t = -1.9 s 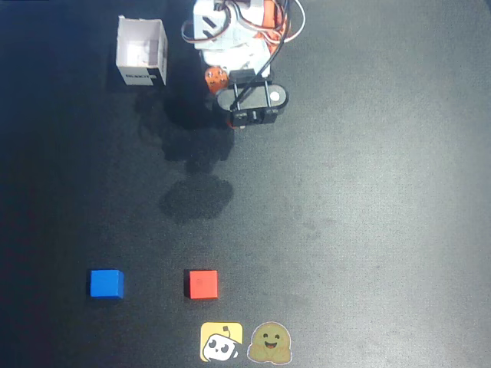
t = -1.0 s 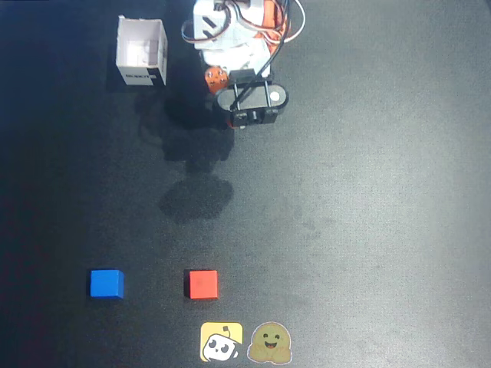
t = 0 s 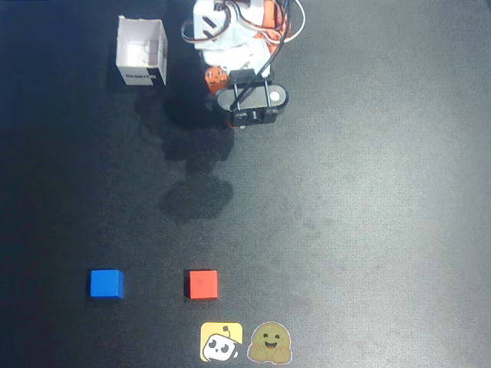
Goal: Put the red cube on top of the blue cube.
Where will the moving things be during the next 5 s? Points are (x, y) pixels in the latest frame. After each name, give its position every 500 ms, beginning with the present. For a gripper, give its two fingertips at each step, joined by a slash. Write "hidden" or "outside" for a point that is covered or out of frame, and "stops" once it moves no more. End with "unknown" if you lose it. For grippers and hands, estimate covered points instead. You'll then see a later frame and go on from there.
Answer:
gripper: (238, 124)/(238, 124) (238, 124)/(238, 124) (238, 124)/(238, 124) (238, 124)/(238, 124) (239, 136)/(230, 136) (235, 165)/(202, 164) (231, 212)/(192, 210) (228, 252)/(186, 248) (227, 273)/(182, 268) (227, 284)/(183, 278) (227, 285)/(201, 282)

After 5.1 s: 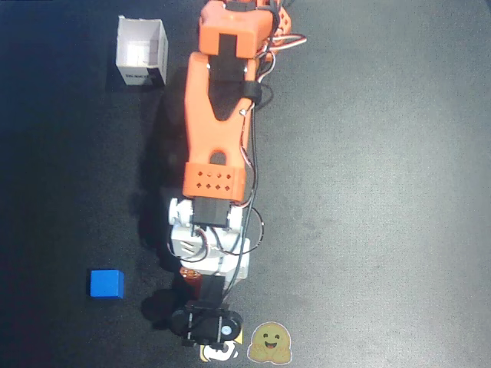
red cube: (206, 285) (203, 284) (187, 268) (155, 249) (126, 237) (108, 246) (101, 256) (93, 269) (99, 280) stops
gripper: (225, 285)/(203, 282) (221, 283)/(201, 279) (206, 267)/(185, 260) (163, 242)/(145, 232) (142, 239)/(124, 227) (118, 253)/(101, 240) (116, 255)/(99, 243) (100, 276)/(84, 262) (111, 288)/(94, 276) (115, 287)/(92, 270) (113, 290)/(81, 266)

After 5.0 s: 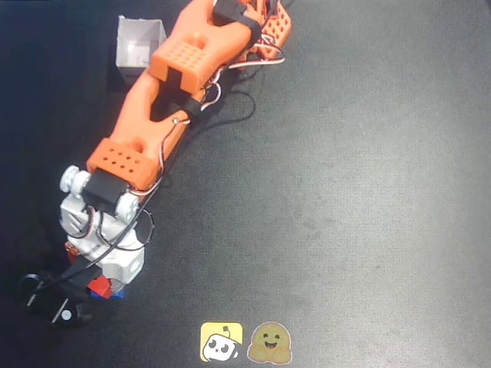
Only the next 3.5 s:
gripper: (113, 290)/(81, 266) (105, 286)/(72, 261) (115, 261)/(108, 256) (160, 216)/(160, 216) (200, 166)/(200, 166) (223, 146)/(223, 146) (237, 138)/(237, 138) (238, 124)/(238, 124)

